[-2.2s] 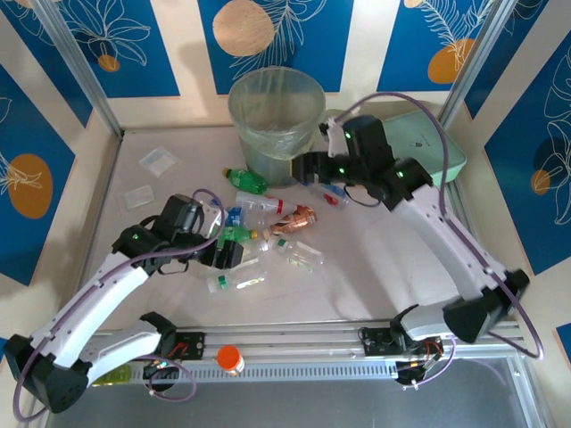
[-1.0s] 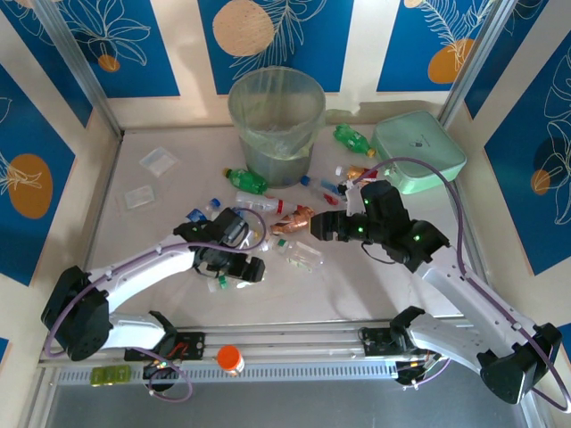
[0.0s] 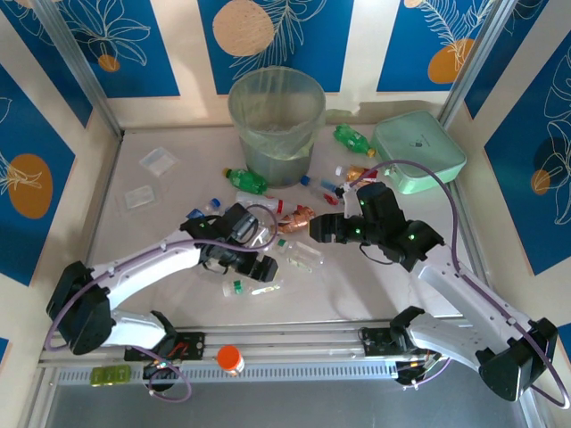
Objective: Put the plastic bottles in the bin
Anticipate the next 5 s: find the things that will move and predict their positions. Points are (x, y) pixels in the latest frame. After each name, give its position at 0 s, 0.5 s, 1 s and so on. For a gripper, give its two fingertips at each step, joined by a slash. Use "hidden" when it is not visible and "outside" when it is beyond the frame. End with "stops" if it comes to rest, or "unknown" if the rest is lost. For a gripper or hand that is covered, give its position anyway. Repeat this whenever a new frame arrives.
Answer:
clear bottle with green and white label: (252, 286) (252, 286) (255, 288) (257, 289) (258, 286) (264, 266) (270, 244) (272, 236) (270, 235) (279, 190) (297, 109)
robot's left gripper: (244, 264)/(271, 274) (248, 274)/(275, 288) (252, 277)/(273, 296) (257, 278)/(274, 296) (257, 282)/(270, 296) (260, 266)/(273, 279) (260, 240)/(271, 245) (269, 234)/(273, 237) (269, 233)/(271, 238) (196, 219)/(216, 225) (209, 230)/(231, 238)
robot's right gripper: (311, 226)/(330, 223) (309, 226)/(329, 223) (309, 227)/(329, 224) (311, 228)/(330, 225) (309, 230)/(328, 226) (311, 223)/(330, 220) (291, 219)/(307, 209) (273, 224)/(282, 211) (269, 215)/(272, 209) (282, 168)/(290, 167) (305, 88)/(314, 97)

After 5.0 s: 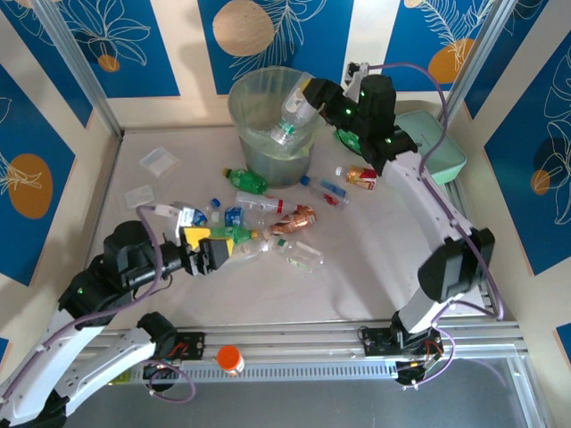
square clear bottle with green neck band: (300, 254) (300, 254) (300, 254) (300, 254) (300, 254) (300, 254) (300, 254) (299, 255) (297, 257) (293, 248) (292, 207)
robot's left gripper: (210, 230)/(231, 239) (199, 235)/(222, 248) (179, 232)/(208, 244) (185, 234)/(214, 245) (200, 239)/(228, 248) (216, 238)/(242, 244) (222, 235)/(247, 238) (220, 236)/(246, 240) (217, 239)/(242, 244) (215, 240)/(240, 246) (209, 233)/(235, 238)
robot's right gripper: (305, 87)/(314, 96) (284, 77)/(294, 86) (269, 89)/(285, 102) (274, 79)/(290, 89) (295, 142)/(314, 145) (294, 218)/(317, 213) (287, 254)/(310, 240) (296, 266)/(315, 248) (296, 267)/(309, 255) (294, 260)/(306, 250) (292, 220)/(305, 214)

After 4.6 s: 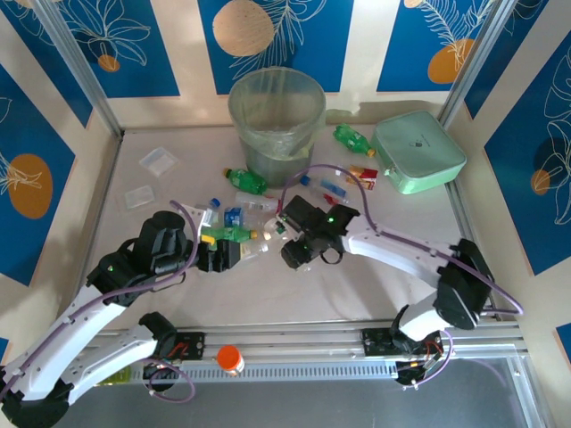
square clear bottle with green neck band: (292, 244) (292, 197) (291, 111) (282, 92) hidden hidden (265, 136) stops
robot's left gripper: (214, 240)/(240, 245) (206, 232)/(232, 237) (196, 229)/(223, 233) (189, 230)/(216, 235) (187, 231)/(215, 237) (187, 227)/(216, 234) (186, 227)/(215, 234) (199, 226)/(227, 232) (205, 226)/(234, 231) (202, 229)/(230, 234) (201, 229)/(230, 234)
robot's right gripper: (293, 257)/(306, 247) (293, 207)/(306, 202) (290, 126)/(303, 125) (280, 101)/(292, 103) (274, 109)/(289, 112) (271, 105)/(290, 109) (290, 100)/(308, 103) (341, 114)/(357, 120) (338, 122)/(361, 127) (335, 130)/(361, 135) (338, 137)/(364, 141)

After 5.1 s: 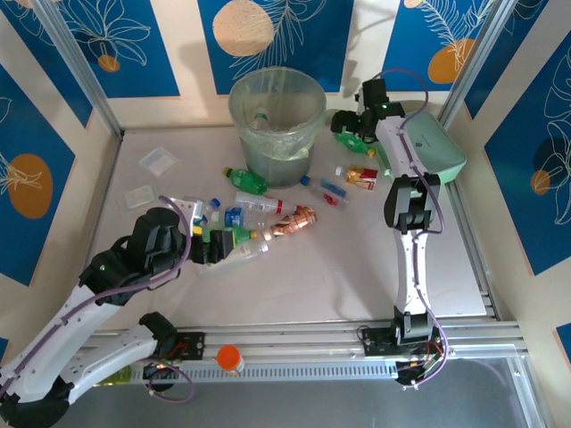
crumpled green bottle with yellow cap: (353, 140) (353, 140) (353, 140) (353, 140) (353, 140) (354, 139) (351, 139) (348, 140) (352, 134) (358, 127) (363, 120)
robot's right gripper: (339, 129)/(366, 133) (346, 129)/(372, 134) (341, 131)/(366, 135) (348, 136)/(374, 137) (350, 140)/(375, 138) (350, 145)/(374, 142) (348, 148)/(367, 145) (344, 156)/(360, 153) (349, 160)/(356, 159) (353, 145)/(361, 143) (359, 152)/(368, 152)

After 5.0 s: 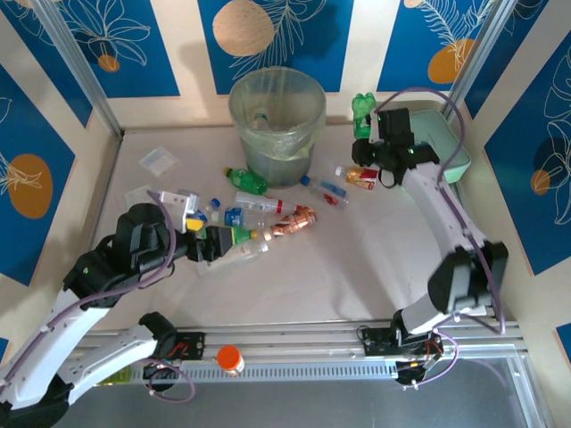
crumpled green bottle with yellow cap: (363, 120) (342, 144) (321, 167) (310, 179) (312, 178) (311, 178) (287, 121) (263, 82) (271, 109) (281, 119) (283, 125)
robot's left gripper: (203, 222)/(232, 229) (261, 191)/(283, 195) (295, 181)/(307, 184) (305, 170)/(311, 173) (313, 166)/(319, 169) (316, 162)/(321, 163) (282, 104)/(289, 100) (253, 70)/(268, 65) (263, 100)/(282, 100) (262, 100)/(288, 102) (234, 66)/(266, 68)
robot's right gripper: (359, 151)/(368, 151) (323, 199)/(330, 196) (308, 212)/(312, 208) (303, 217)/(307, 213) (304, 217)/(308, 213) (305, 215)/(311, 211) (320, 206)/(337, 197) (330, 212)/(347, 204) (333, 215)/(351, 207) (332, 214)/(350, 207) (334, 207)/(352, 203)

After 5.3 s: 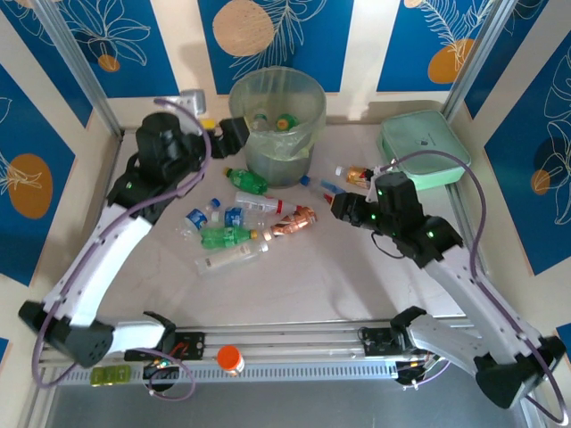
small bottle with gold and red label: (358, 177) (358, 177) (358, 177) (358, 178) (360, 184) (367, 189) (371, 185) (374, 180) (354, 175) (321, 186) (310, 188)
robot's left gripper: (215, 121)/(244, 119) (213, 195)/(238, 193) (208, 208)/(232, 208) (208, 209)/(234, 211) (209, 209)/(235, 210) (210, 209)/(235, 210) (207, 206)/(233, 208) (211, 206)/(236, 209) (243, 210)/(267, 218) (271, 215)/(292, 221) (289, 216)/(303, 219)
robot's right gripper: (337, 201)/(352, 205) (361, 176)/(374, 190) (360, 159)/(369, 185) (360, 165)/(365, 187) (363, 176)/(366, 190) (369, 183)/(375, 202) (370, 186)/(375, 202) (375, 174)/(379, 188) (355, 165)/(366, 179) (313, 183)/(327, 192) (301, 188)/(314, 196)

